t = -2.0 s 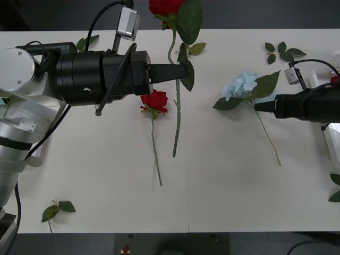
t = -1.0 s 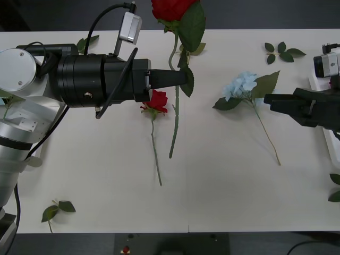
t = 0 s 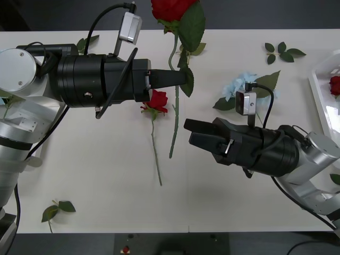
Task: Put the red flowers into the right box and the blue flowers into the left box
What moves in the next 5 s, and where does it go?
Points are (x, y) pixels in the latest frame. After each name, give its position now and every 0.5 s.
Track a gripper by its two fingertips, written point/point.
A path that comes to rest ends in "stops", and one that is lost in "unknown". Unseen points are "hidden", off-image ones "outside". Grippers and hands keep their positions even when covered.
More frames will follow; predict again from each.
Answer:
red rose with leaves: (179, 63) (179, 63) (179, 63) (179, 63) (180, 64) (195, 64) (237, 64) (312, 60) hidden hidden hidden
robot's left gripper: (185, 77)/(184, 77) (185, 77)/(184, 77) (185, 77)/(184, 77) (184, 77)/(184, 77) (186, 78)/(183, 76) (187, 78)/(182, 76) (186, 80)/(180, 77) (164, 87)/(147, 84) (144, 99)/(119, 103) (152, 109)/(123, 113) (153, 120)/(125, 122)
robot's right gripper: (189, 134)/(184, 122) (169, 130)/(168, 119) (159, 122)/(159, 114) (153, 121)/(153, 121) (154, 119)/(154, 119) (167, 111)/(167, 111) (224, 113)/(224, 113) (305, 103)/(306, 103) outside outside outside

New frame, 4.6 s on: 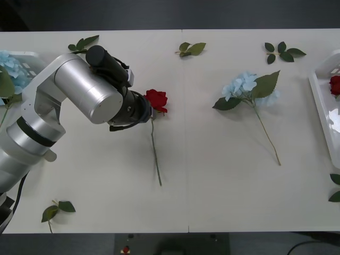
red rose with bare stem: (155, 126) (155, 126) (155, 126) (155, 126) (152, 126) (152, 122) (150, 97) (156, 79) (165, 64) (159, 62) (160, 61)
robot's left gripper: (153, 114)/(124, 118) (155, 121)/(127, 123) (159, 129)/(131, 127) (162, 127)/(135, 125) (153, 127)/(146, 126) (149, 124)/(149, 123) (147, 97)/(147, 97) (149, 83)/(149, 83) (163, 71)/(163, 71) (159, 63)/(159, 63) (159, 62)/(159, 63)
robot's right gripper: outside outside outside outside (311, 107)/(329, 107) (288, 110)/(309, 115) (252, 108)/(274, 105) (243, 115)/(265, 112) (243, 114)/(264, 112) (250, 104)/(268, 103) (250, 80)/(260, 84)

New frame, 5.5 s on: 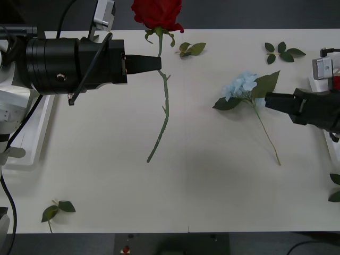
red rose with bare stem: (160, 61) (160, 61) (160, 61) (160, 61) (159, 61) (160, 61) (167, 60) (181, 63) (245, 62) (334, 61) hidden
robot's left gripper: (160, 62)/(159, 62) (160, 62)/(160, 62) (160, 62)/(160, 62) (160, 62)/(160, 62) (160, 62)/(160, 62) (160, 62)/(159, 63) (163, 59)/(157, 65) (166, 61)/(159, 66) (142, 77)/(133, 59) (96, 94)/(93, 64) (67, 101)/(68, 74)
robot's right gripper: (266, 100)/(265, 96) (233, 125)/(226, 116) (192, 129)/(188, 118) (144, 125)/(146, 116) (129, 116)/(131, 114) (128, 116)/(128, 116) (131, 113)/(131, 113) (154, 114)/(154, 114) (241, 111)/(242, 111) outside outside

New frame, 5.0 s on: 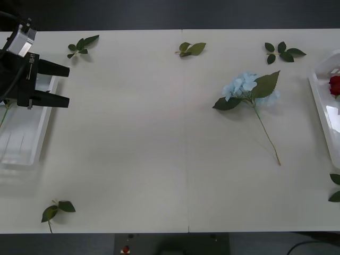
blue hydrangea: (251, 104) (251, 104) (251, 104) (251, 104) (251, 104) (251, 104) (251, 104) (251, 104) (251, 104) (251, 101) (252, 90)
robot's left gripper: (67, 101)/(68, 74) (62, 98)/(63, 72) (55, 97)/(55, 71) (56, 95)/(54, 69) stops
robot's right gripper: outside outside outside outside (337, 117)/outside (301, 115)/(330, 112) (251, 111)/(276, 108) (235, 108)/(258, 104) (240, 111)/(260, 108) (252, 111)/(253, 111) (251, 106)/(251, 106)

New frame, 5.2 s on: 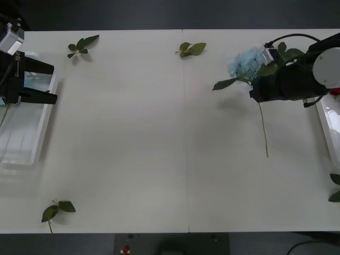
blue hydrangea: (252, 85) (229, 66) (206, 47) (185, 31) (167, 29) (168, 26) (167, 26) (167, 25) (168, 24) (134, 22) (77, 19)
robot's left gripper: (55, 97)/(53, 71) (55, 101)/(53, 76) (62, 104)/(61, 80) (82, 109)/(83, 91) (116, 109)/(115, 96) (142, 114)/(138, 101) (156, 106)/(153, 98) (155, 101)/(155, 101) (155, 101)/(155, 101) (125, 92)/(125, 92) (50, 85)/(50, 85)
robot's right gripper: (251, 94)/(251, 94) (235, 72)/(235, 72) (199, 49)/(199, 49) (174, 38)/(173, 38) (156, 30)/(156, 30) (159, 23)/(159, 23) (159, 24)/(159, 24) (159, 24)/(159, 24) (157, 30)/(156, 33) (166, 26)/(164, 29) (190, 62)/(186, 55)

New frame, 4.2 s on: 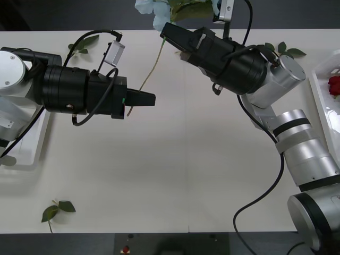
blue hydrangea: (169, 23) (111, 20) (54, 18) (15, 23) hidden hidden (4, 77) (8, 75) (53, 86) (80, 96) (80, 97)
blue hydrangea with dark leaves: hidden hidden hidden hidden hidden hidden hidden (6, 85) (30, 102) (48, 114) (49, 115)
robot's left gripper: (154, 100)/(154, 100) (96, 85)/(96, 85) (26, 81)/(26, 81) outside outside outside outside outside outside (12, 154)/(16, 128) (39, 150)/(51, 118)
robot's right gripper: (163, 25)/(161, 29) (174, 30)/(171, 31) (198, 77)/(193, 68) (199, 91)/(193, 83) (199, 88)/(193, 81) (199, 88)/(193, 81) (204, 81)/(199, 69) (205, 87)/(201, 74) stops

